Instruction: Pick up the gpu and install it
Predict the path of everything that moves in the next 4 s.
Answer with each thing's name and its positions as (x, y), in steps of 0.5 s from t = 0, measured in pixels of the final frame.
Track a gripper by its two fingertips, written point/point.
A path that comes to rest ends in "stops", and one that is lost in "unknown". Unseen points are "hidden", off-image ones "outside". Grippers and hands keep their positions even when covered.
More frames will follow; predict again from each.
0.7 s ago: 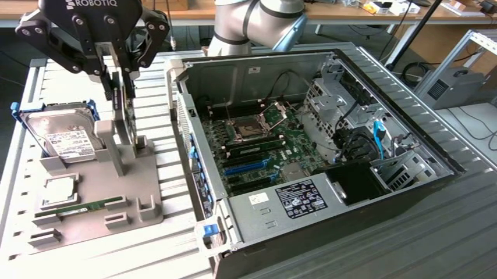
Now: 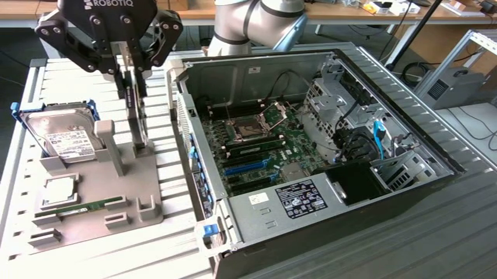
graphics card: (134, 102) (141, 99) (148, 96) (154, 95) (160, 94) (168, 93) (173, 92) (179, 91) (185, 90)
gripper: (140, 90)/(126, 92) (147, 89)/(133, 91) (153, 88)/(139, 90) (157, 88)/(143, 89) (162, 87)/(149, 89) (170, 86)/(157, 88) (176, 86)/(163, 87) (183, 85)/(170, 86) (189, 84)/(177, 85)

